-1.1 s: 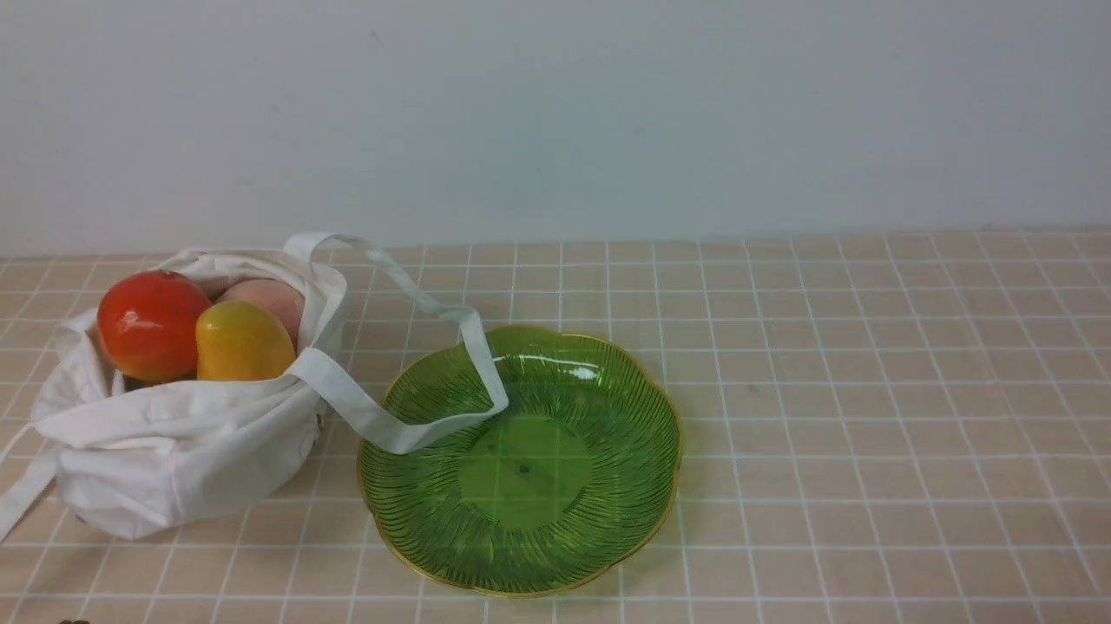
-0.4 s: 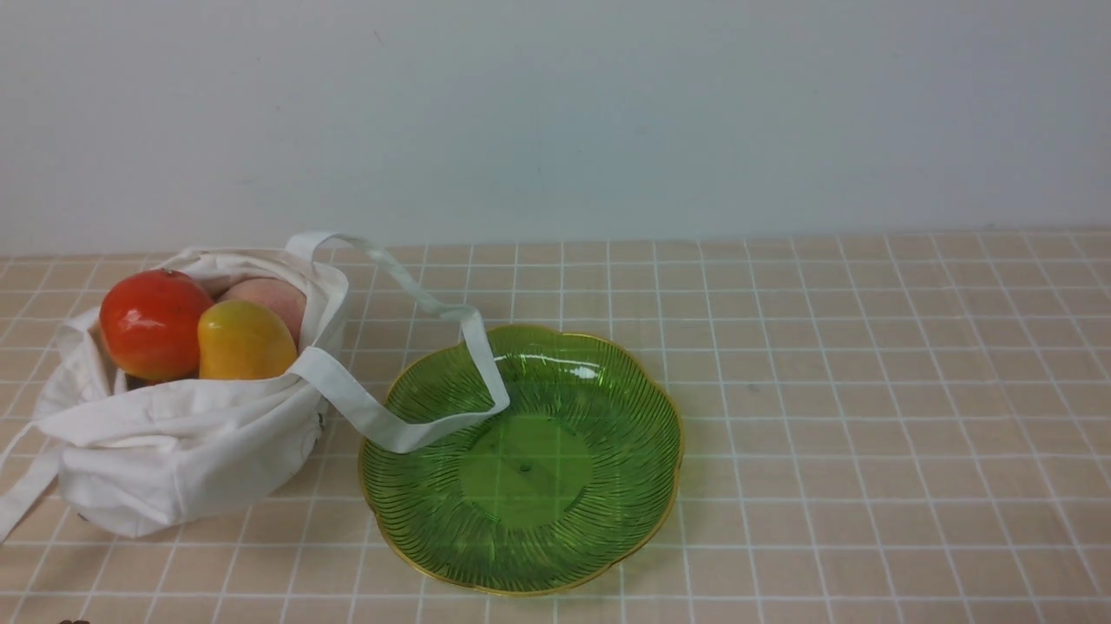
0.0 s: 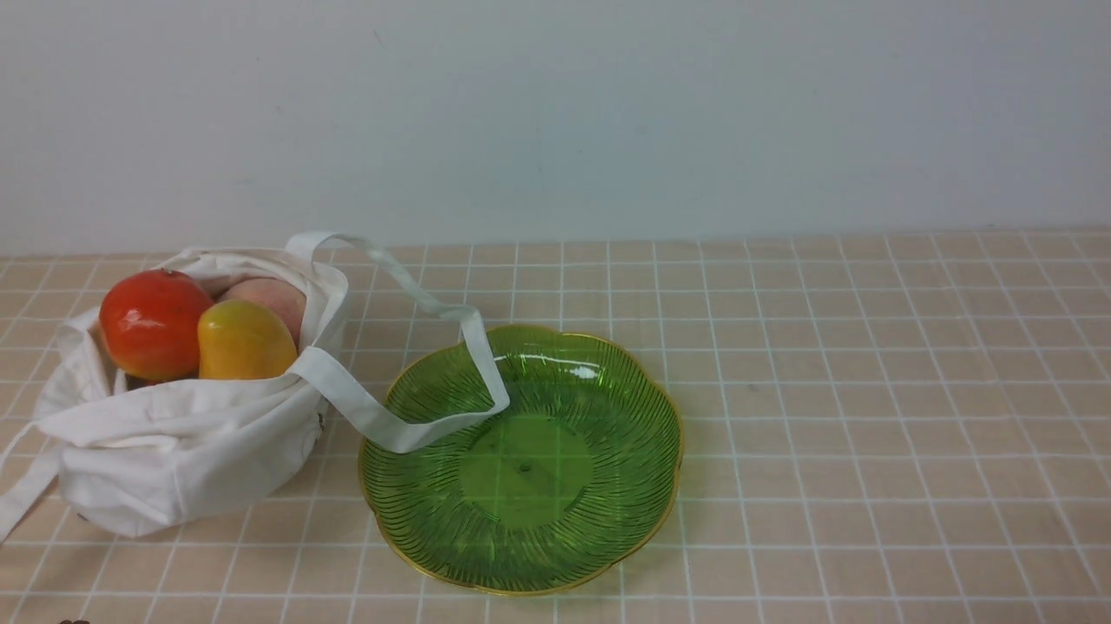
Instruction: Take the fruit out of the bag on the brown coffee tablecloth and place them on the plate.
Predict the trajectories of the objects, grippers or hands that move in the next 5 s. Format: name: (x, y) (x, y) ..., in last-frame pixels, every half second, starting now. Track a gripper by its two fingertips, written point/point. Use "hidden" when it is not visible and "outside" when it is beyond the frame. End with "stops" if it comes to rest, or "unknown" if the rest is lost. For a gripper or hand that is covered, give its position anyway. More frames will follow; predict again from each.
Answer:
yellow mango: (245, 355) (245, 355) (245, 355) (245, 355) (243, 354) (242, 353) (237, 353) (204, 273) (479, 335) (524, 383) (552, 429)
robot's left gripper: outside outside outside (105, 307)/(105, 307) (212, 278)/(236, 281) (202, 298)/(281, 313) (211, 321)/(268, 334) (170, 222)/(235, 237) (449, 253)/(510, 291) (521, 359)/(565, 394) (503, 323)/(576, 377)

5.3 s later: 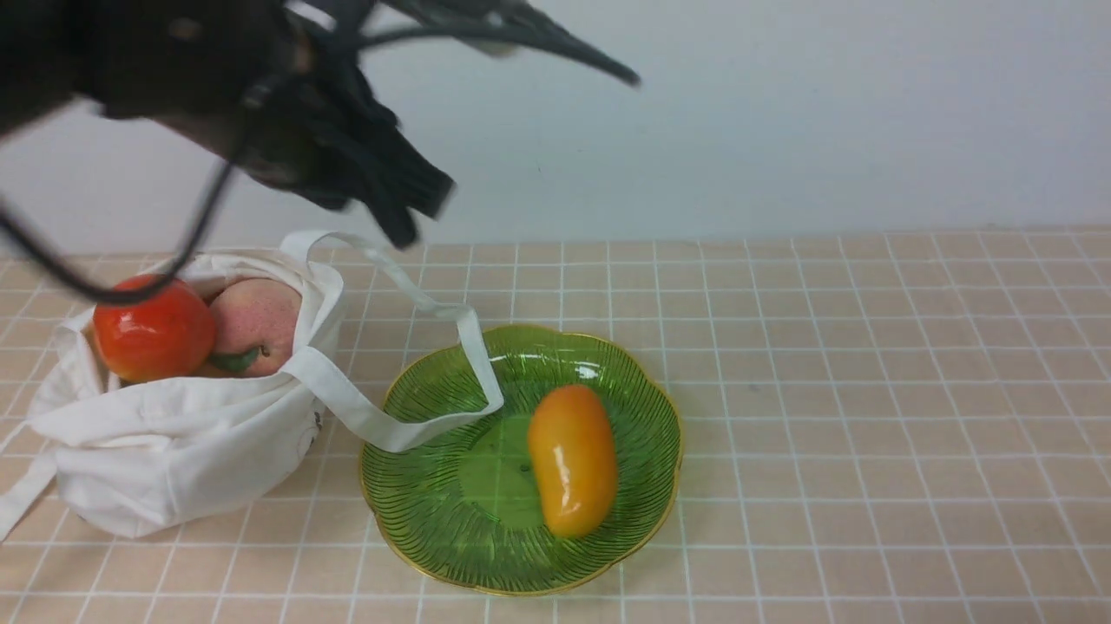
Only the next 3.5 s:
robot's left gripper: (356, 166)/(379, 178) outside outside outside outside outside stops

